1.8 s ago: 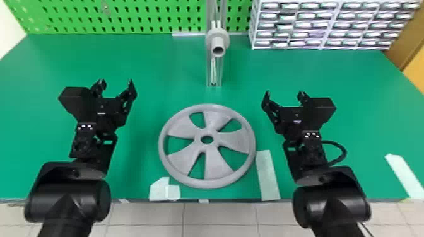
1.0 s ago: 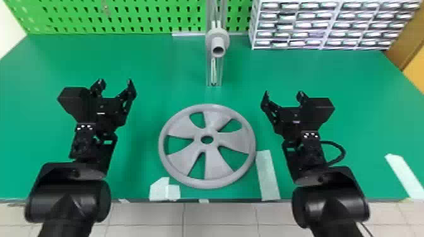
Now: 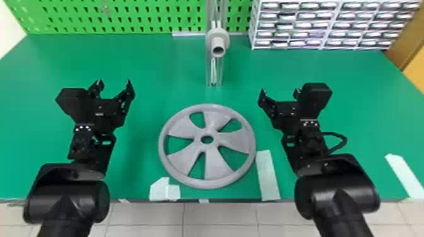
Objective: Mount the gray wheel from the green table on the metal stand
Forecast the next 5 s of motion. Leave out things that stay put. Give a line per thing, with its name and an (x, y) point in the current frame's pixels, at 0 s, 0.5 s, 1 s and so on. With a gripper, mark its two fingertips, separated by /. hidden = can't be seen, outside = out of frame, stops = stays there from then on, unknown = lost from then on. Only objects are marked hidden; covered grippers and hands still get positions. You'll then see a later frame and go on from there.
robot's left gripper: (102, 78)/(128, 78) (99, 77)/(125, 77) (94, 70)/(121, 71) (105, 57)/(132, 61) (106, 52)/(133, 57) (106, 48)/(133, 53) stops
robot's right gripper: (266, 87)/(297, 88) (265, 86)/(296, 87) (254, 100)/(285, 101) (251, 122)/(279, 124) (246, 125)/(273, 124) (242, 130)/(268, 129) (236, 135)/(261, 133) (240, 139)/(263, 137) (244, 134)/(266, 132) (239, 125)/(260, 122) (237, 126)/(256, 122)

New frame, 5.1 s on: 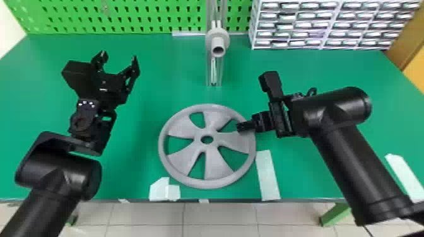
gray five-spoke wheel: (207, 146) (208, 145) (213, 144) (218, 140) (220, 128) (221, 126) (221, 127) (221, 124) (222, 117) (223, 109) (222, 97)
robot's left gripper: (106, 49)/(134, 53) (106, 48)/(134, 53) (107, 49)/(134, 54) (107, 50)/(134, 55) (105, 52)/(132, 56) (102, 53)/(130, 56) (93, 56)/(121, 57) (91, 58)/(119, 59) (91, 60)/(118, 61) (94, 63)/(121, 63) (100, 70)/(126, 69)
robot's right gripper: (237, 126)/(256, 121) (239, 124)/(251, 120) (241, 122)/(245, 121) (247, 115)/(250, 114) (253, 102)/(257, 101) (258, 101)/(262, 100) (264, 102)/(269, 101) (261, 107)/(265, 105) (268, 94)/(273, 93) (270, 80)/(275, 78) (270, 66)/(276, 63)

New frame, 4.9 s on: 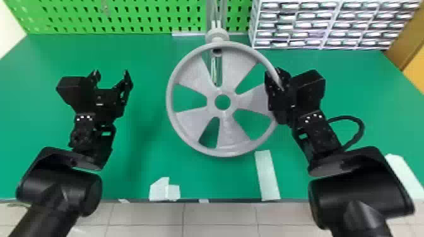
gray five-spoke wheel: (223, 99) (218, 89) (214, 85) (214, 78) (214, 71) (215, 66) (213, 64) (212, 62) (211, 59) stops
robot's left gripper: (98, 68)/(125, 68) (103, 74)/(128, 73) (104, 79)/(129, 78) (111, 88)/(136, 86) (120, 102)/(144, 99) (133, 118)/(155, 113) (149, 118)/(169, 112) (164, 115)/(182, 109) (172, 109)/(189, 103) (170, 115)/(187, 109) (174, 111)/(190, 105)
robot's right gripper: (271, 68)/(277, 66) (266, 56)/(272, 54) (261, 50)/(267, 47) (265, 41)/(272, 38) (269, 36)/(275, 33) (274, 34)/(281, 31) (275, 42)/(282, 41) (272, 41)/(279, 40) (272, 40)/(279, 39) (274, 37)/(281, 36) (275, 37)/(281, 36)

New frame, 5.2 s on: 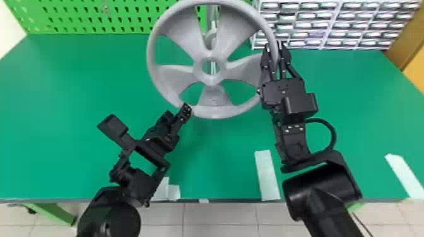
gray five-spoke wheel: (212, 58) (208, 60) (205, 60) (207, 61) (212, 59) (220, 56) (224, 53) (222, 51) (220, 48) (219, 44) (219, 43)
robot's left gripper: (173, 109)/(188, 103) (175, 103)/(190, 96) (182, 95)/(192, 90) (176, 86)/(183, 83) (179, 79)/(185, 77) (188, 68)/(195, 67) (189, 67)/(196, 66) (180, 62)/(187, 62) (178, 57)/(186, 58) (178, 52)/(186, 52) (173, 50)/(181, 50)
robot's right gripper: (273, 38)/(280, 36) (270, 39)/(277, 38) (265, 39)/(272, 38) (266, 46)/(272, 46) (275, 55)/(280, 56) (283, 57)/(289, 58) (278, 56)/(283, 57) (273, 57)/(278, 58) (277, 52)/(282, 52) (276, 47)/(281, 48) (276, 46)/(281, 46)

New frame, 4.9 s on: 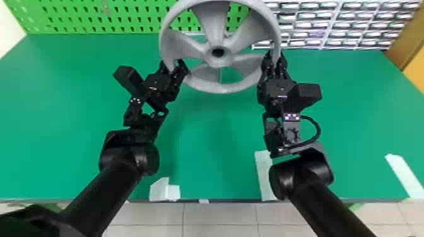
robot's left gripper: (174, 50)/(182, 51) (170, 48)/(178, 48) (169, 52)/(177, 52) (170, 60)/(178, 61) (170, 58)/(178, 59) (170, 54)/(178, 54) (167, 53)/(175, 54) (165, 52)/(173, 53) (167, 50)/(175, 50) (164, 54)/(172, 54) (166, 56)/(173, 56)
robot's right gripper: (276, 46)/(281, 46) (277, 43)/(281, 43) (274, 44)/(279, 44) (269, 52)/(274, 52) (270, 54)/(274, 54) (268, 53)/(272, 54) (264, 53)/(269, 53) (265, 52)/(269, 52) (267, 50)/(272, 50) (266, 53)/(270, 53) (266, 54)/(270, 54)

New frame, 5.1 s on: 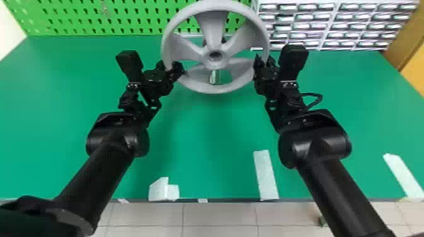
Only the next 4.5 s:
robot's left gripper: (166, 56)/(174, 57) (163, 51)/(171, 51) (162, 47)/(170, 47) (165, 51)/(173, 51) (168, 50)/(177, 50) (166, 46)/(175, 46) (166, 45)/(176, 45) (167, 46)/(177, 47) (162, 44)/(175, 44) (148, 48)/(173, 47)
robot's right gripper: (267, 54)/(271, 54) (266, 52)/(270, 52) (266, 49)/(270, 48) (269, 52)/(274, 52) (267, 51)/(272, 51) (267, 47)/(271, 47) (267, 47)/(272, 47) (266, 50)/(270, 50) (263, 50)/(268, 50) (261, 51)/(282, 51)

